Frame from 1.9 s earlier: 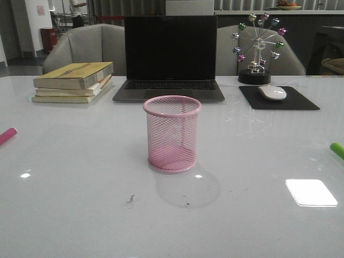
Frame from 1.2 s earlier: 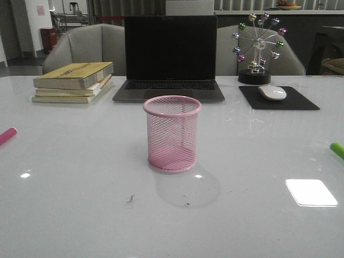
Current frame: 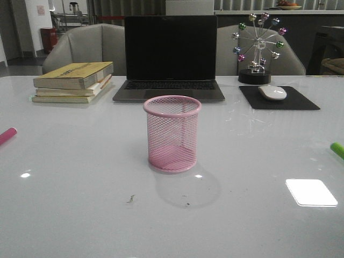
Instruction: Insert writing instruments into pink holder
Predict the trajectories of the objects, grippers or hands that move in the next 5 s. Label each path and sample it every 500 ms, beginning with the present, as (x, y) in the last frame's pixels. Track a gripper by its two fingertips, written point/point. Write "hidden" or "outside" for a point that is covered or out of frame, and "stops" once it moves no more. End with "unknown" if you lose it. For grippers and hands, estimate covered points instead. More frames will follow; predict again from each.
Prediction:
green marker: (339, 151) (339, 151) (339, 151) (339, 151) (339, 151) (339, 151) (339, 151) (340, 151) (336, 104) (272, 46) (191, 47)
robot's right gripper: outside outside outside outside (338, 144)/outside (330, 153)/outside (332, 157)/outside (338, 161)/outside (330, 92)/outside (271, 13)/(290, 13) (176, 16)/(193, 16)

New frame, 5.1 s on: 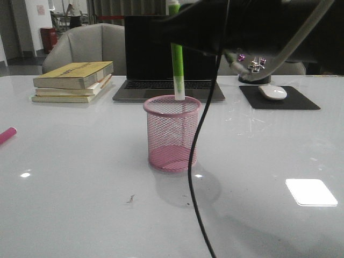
green marker: (177, 52) (176, 117) (171, 121) stops
robot's left gripper: outside outside outside outside outside outside outside outside/(8, 130) outside/(17, 139) outside/(14, 141) outside/(6, 144)
robot's right gripper: (170, 27)/(187, 27) (164, 92)/(183, 88) (185, 25)/(211, 24) outside outside stops

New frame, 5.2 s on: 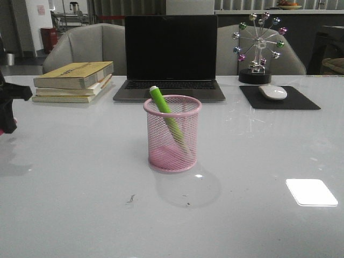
pink marker: (1, 131) (22, 71) (80, 57) (145, 52) (183, 67) (180, 108) (180, 125) stops
robot's left gripper: outside/(10, 133) (27, 54)/(38, 53) outside (161, 9)/(175, 7) (189, 48)/(202, 47) (183, 70)/(198, 70) (178, 62)/(200, 61) (88, 6)/(112, 7) outside outside outside

